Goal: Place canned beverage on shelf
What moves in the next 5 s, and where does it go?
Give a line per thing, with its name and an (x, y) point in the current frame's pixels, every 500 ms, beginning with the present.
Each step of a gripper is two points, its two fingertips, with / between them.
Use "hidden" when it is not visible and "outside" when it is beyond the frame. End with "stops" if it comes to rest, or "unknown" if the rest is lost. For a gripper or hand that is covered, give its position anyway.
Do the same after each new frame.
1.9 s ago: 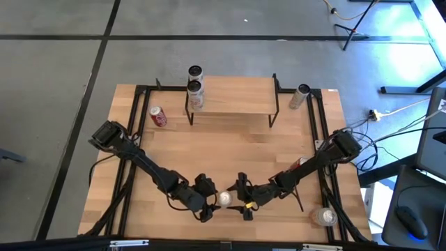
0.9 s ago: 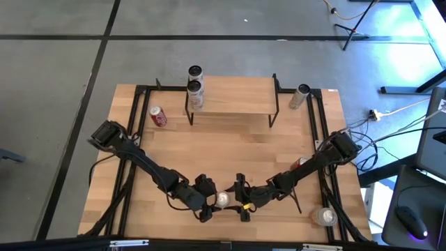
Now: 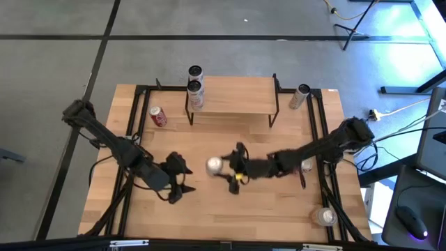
silver can with orange band: (214, 167) (215, 107) (216, 87) stops
robot's left gripper: (193, 174)/(195, 189) (190, 166)/(192, 181) (192, 162)/(195, 176) (192, 161)/(195, 176) (192, 163)/(195, 177) stops
robot's right gripper: (214, 170)/(217, 158) (214, 111)/(220, 101) (214, 91)/(220, 82) (212, 91)/(217, 82) (212, 91)/(218, 83) (216, 89)/(226, 76) (240, 117)/(246, 102) (275, 187)/(283, 172) (313, 214)/(321, 195) (326, 224)/(330, 204) (327, 228)/(330, 209)

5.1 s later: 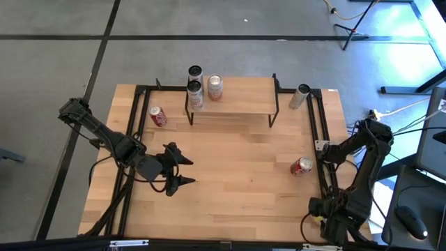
silver can with orange band: (323, 217) hidden hidden hidden hidden (243, 174) stops
robot's left gripper: (194, 164)/(195, 180) (194, 164)/(195, 180) (193, 169)/(193, 185) (190, 175)/(189, 192) (191, 173)/(191, 189) (191, 172)/(191, 188) (191, 172)/(191, 188) (191, 171)/(191, 188) (199, 164)/(201, 180) (215, 165)/(220, 178) (223, 160)/(229, 172)
robot's right gripper: (327, 226)/(330, 207) (325, 221)/(328, 206) (297, 214)/(299, 200) (256, 186)/(253, 173) (245, 177)/(241, 165) (250, 177)/(245, 165) (248, 179)/(243, 164) (257, 183)/(254, 166) (259, 186)/(263, 169) (254, 187)/(259, 171) (249, 183)/(253, 168)

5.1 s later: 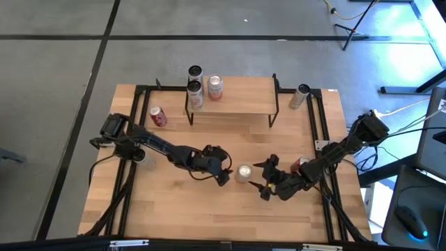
silver can with orange band: (243, 174) (245, 172) (240, 170) (231, 151) (221, 119) (215, 99) stops
robot's left gripper: (226, 160)/(232, 171) (232, 162)/(237, 174) (224, 172)/(226, 185) (198, 175)/(196, 190) (196, 162)/(195, 178) (197, 157)/(198, 172) (197, 158)/(198, 172) (197, 158)/(198, 172) (197, 157)/(198, 172) stops
robot's right gripper: (248, 181)/(253, 166) (239, 179)/(245, 164) (236, 181)/(239, 169) (219, 150)/(223, 137) (213, 113)/(218, 102) (211, 105)/(215, 95) (209, 106)/(215, 93) (213, 103)/(220, 89) (237, 113)/(243, 98) (282, 146)/(293, 134) (299, 160)/(311, 148)

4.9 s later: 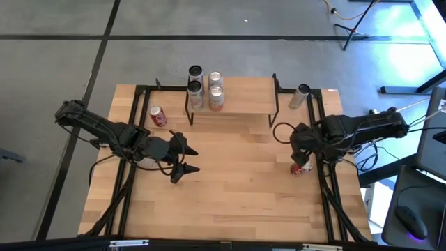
red soda can: (302, 166) (302, 166) (301, 166) (295, 161) (266, 139) (242, 101) (242, 95) stops
robot's right gripper: (298, 157)/(310, 145) (300, 167)/(311, 156) (297, 171)/(309, 161) (292, 168)/(301, 160) (269, 142)/(279, 134) (245, 103)/(255, 96) (244, 97)/(254, 90) (237, 94)/(250, 85) (234, 88)/(248, 78) (252, 97)/(265, 83) (246, 104)/(258, 92)

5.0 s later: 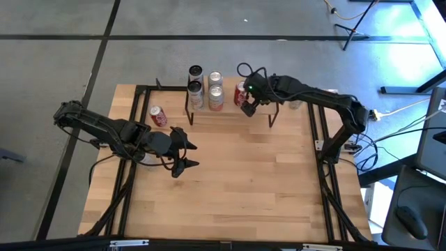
red soda can: (242, 94) (240, 93) (239, 92) (239, 92) (237, 91) (234, 89) stops
red soda can: (158, 116) (158, 116) (158, 116) (158, 116) (158, 116) (158, 116) (158, 116) (158, 116) (158, 117) (163, 120) (174, 127)
robot's left gripper: (197, 149)/(199, 163) (197, 149)/(199, 163) (197, 149)/(199, 163) (198, 148)/(200, 163) (197, 149)/(199, 163) (161, 115)/(172, 125) (149, 109)/(162, 114) (151, 106)/(162, 113) (152, 109)/(163, 116) (153, 112)/(161, 117) (159, 115)/(166, 122)
robot's right gripper: (246, 104)/(258, 92) (235, 101)/(245, 87) (245, 100)/(256, 87) (244, 96)/(255, 83) (242, 102)/(253, 89) (256, 142)/(262, 125) (262, 154)/(266, 137) (264, 148)/(269, 131) stops

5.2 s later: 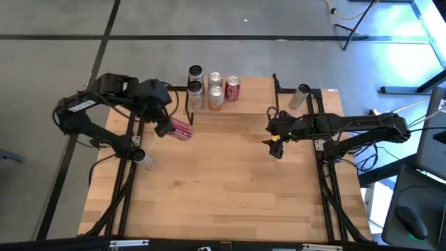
red soda can: (178, 129) (221, 135) (235, 132) (238, 129) (234, 127) (236, 117) (237, 105) (233, 99) stops
robot's left gripper: (167, 120)/(173, 128) (210, 125)/(214, 136) (228, 117)/(231, 130) (228, 115)/(232, 128) (235, 110)/(239, 123) (239, 101)/(243, 113) (242, 90)/(247, 101) (241, 88)/(245, 98) (239, 88)/(243, 98) (238, 84)/(243, 98) (232, 83)/(238, 98)
robot's right gripper: (262, 141)/(266, 130) (251, 124)/(251, 124) (246, 129)/(246, 129) (254, 122)/(254, 122) (244, 132)/(244, 132) (266, 120)/(266, 119) (273, 119)/(273, 119) (273, 119)/(273, 119) (273, 119)/(273, 119) (273, 119)/(273, 119) (272, 113)/(272, 112)

